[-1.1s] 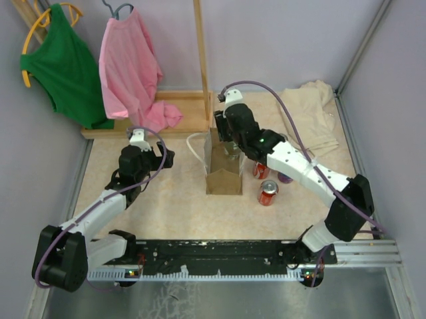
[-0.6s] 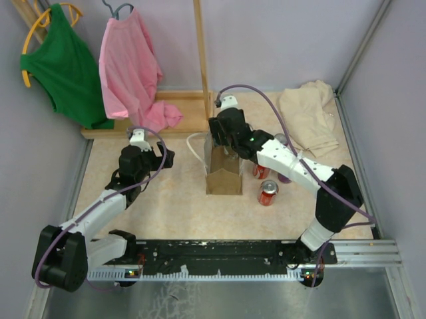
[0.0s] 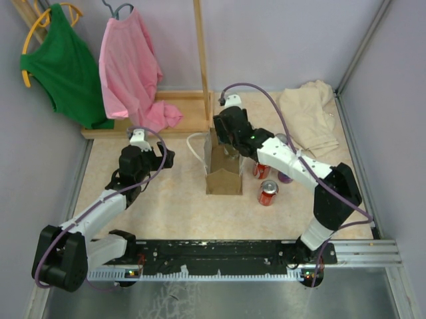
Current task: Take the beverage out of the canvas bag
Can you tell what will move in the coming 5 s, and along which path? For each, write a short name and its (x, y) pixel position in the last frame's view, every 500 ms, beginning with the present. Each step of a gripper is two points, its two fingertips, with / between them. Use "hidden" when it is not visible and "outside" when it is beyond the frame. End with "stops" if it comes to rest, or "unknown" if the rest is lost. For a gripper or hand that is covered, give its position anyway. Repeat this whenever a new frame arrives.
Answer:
clear glass bottle: (232, 146) (232, 146) (231, 145) (230, 144) hidden hidden hidden hidden (267, 112) (262, 127) (256, 136)
brown canvas bag: (224, 161) (225, 161) (228, 162) (232, 162) stops
robot's right gripper: (222, 133)/(237, 129) (224, 138)/(238, 134) (223, 138)/(239, 135) (224, 144)/(239, 140) (223, 146)/(237, 142) (221, 135)/(237, 130) (222, 111)/(240, 105) (269, 75)/(288, 75) (266, 101)/(283, 100) (256, 124)/(271, 122) (249, 132)/(264, 129)

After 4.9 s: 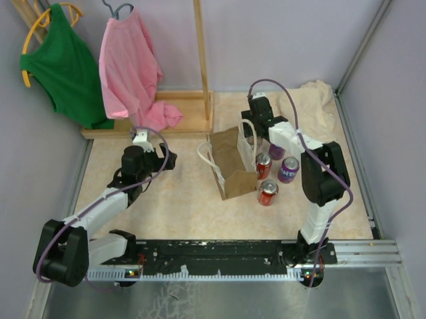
brown canvas bag: (232, 162) (232, 162) (232, 162) (232, 162) (232, 162) (232, 162) (232, 162) (233, 161) (230, 159) (221, 159) (218, 159)
robot's left gripper: (156, 156)/(176, 155) (156, 156)/(176, 155) (156, 156)/(176, 155) (159, 157)/(178, 156) (176, 149)/(193, 155) (196, 151)/(211, 161) (202, 143)/(218, 151) (198, 145)/(215, 150) (205, 143)/(208, 144) (192, 141)/(197, 142) (178, 136)/(190, 139)
robot's right gripper: (249, 131)/(264, 129) (249, 132)/(264, 130) (248, 129)/(266, 127) (248, 121)/(270, 118) (264, 106)/(289, 109) (288, 97)/(317, 105) (292, 107)/(318, 114) (292, 108)/(318, 114) (289, 113)/(316, 118) (289, 125)/(318, 130) (290, 129)/(318, 136)

